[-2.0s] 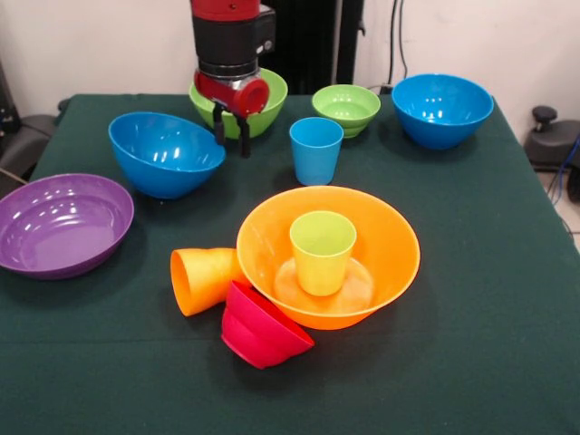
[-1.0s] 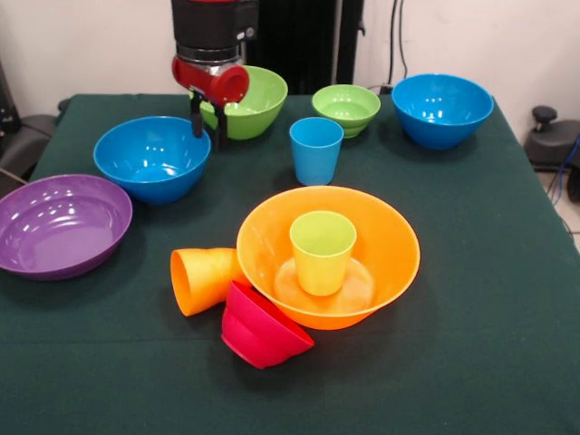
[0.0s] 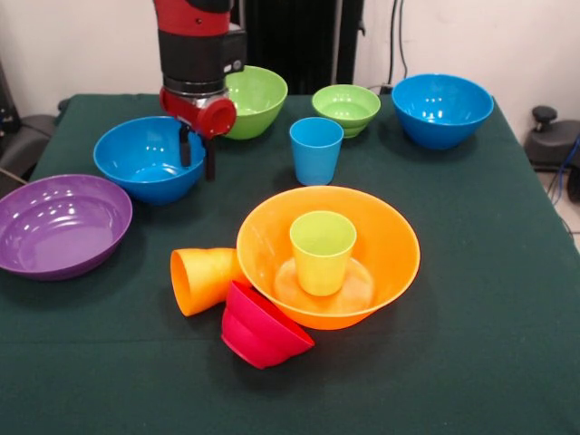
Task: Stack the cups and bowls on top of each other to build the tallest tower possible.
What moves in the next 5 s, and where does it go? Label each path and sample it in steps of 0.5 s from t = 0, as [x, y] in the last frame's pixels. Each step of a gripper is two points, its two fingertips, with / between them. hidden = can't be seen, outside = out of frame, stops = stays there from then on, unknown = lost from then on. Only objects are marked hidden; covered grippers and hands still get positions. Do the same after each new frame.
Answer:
blue bowl: [152, 160] [152, 160] [152, 160] [145, 156] [136, 141] [114, 66] [107, 13] [108, 2] [105, 0] [149, 1] [185, 35]
gripper: [206, 178]/[189, 167] [207, 188]/[190, 177] [196, 186]/[191, 182] [190, 186]/[185, 183] [158, 147]/[158, 147] [136, 75]/[136, 75] [144, 18]/[144, 18] outside outside outside [255, 58]/[255, 58]

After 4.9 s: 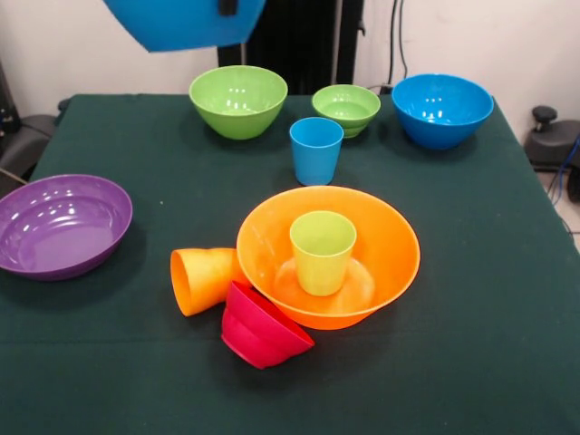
blue bowl: [182, 3] [190, 110] [188, 173] [194, 162] [208, 120] [207, 128] [236, 179] [277, 216] [301, 225] [318, 210] [321, 202]
gripper: [236, 30]/[236, 30] [247, 133]/[247, 133] [220, 214]/[220, 214] [226, 215]/[226, 215] [246, 164]/[246, 164] [247, 158]/[247, 158] [273, 224]/[273, 224] [310, 269]/[310, 269] [332, 275]/[332, 275] [351, 260]/[351, 260] [354, 251]/[354, 251]

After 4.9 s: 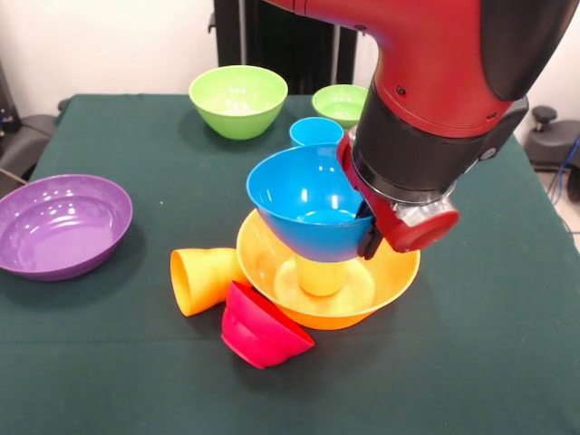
blue bowl: [322, 202] [317, 201] [306, 207] [299, 213] [300, 215] [308, 217] [326, 216] [334, 215] [332, 208] [330, 203] [327, 203]
gripper: [354, 251]/[354, 251] [345, 252]/[345, 252] [329, 261]/[329, 261] [329, 269]/[329, 269] [331, 274]/[331, 274] [337, 275]/[337, 275] [355, 274]/[355, 274] [362, 272]/[362, 272] [351, 264]/[351, 264] [344, 257]/[344, 257] [342, 256]/[342, 256]

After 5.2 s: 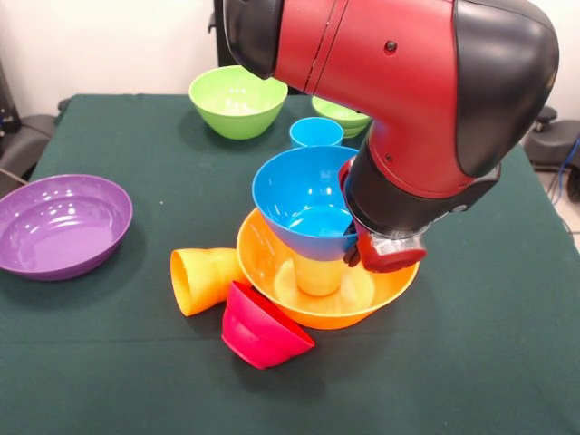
gripper: [341, 258]/[341, 258] [341, 258]/[341, 258] [342, 262]/[339, 253] [344, 275]/[334, 239] [334, 260]/[326, 225] [333, 221]/[326, 185] [330, 147]/[324, 111] [301, 7]/outside outside outside outside

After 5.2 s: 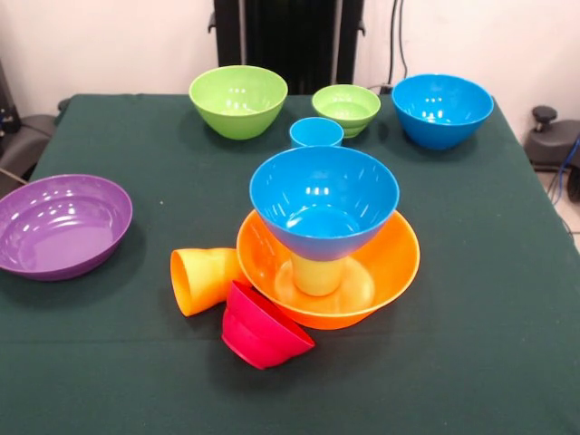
gripper: outside outside outside [1, 7]/outside [8, 23]/[30, 11] [68, 32]/[85, 20] [116, 49]/[128, 35] [149, 69]/[157, 54] [197, 90]/[200, 74] [233, 104]/[234, 87] [266, 106]/[265, 89]

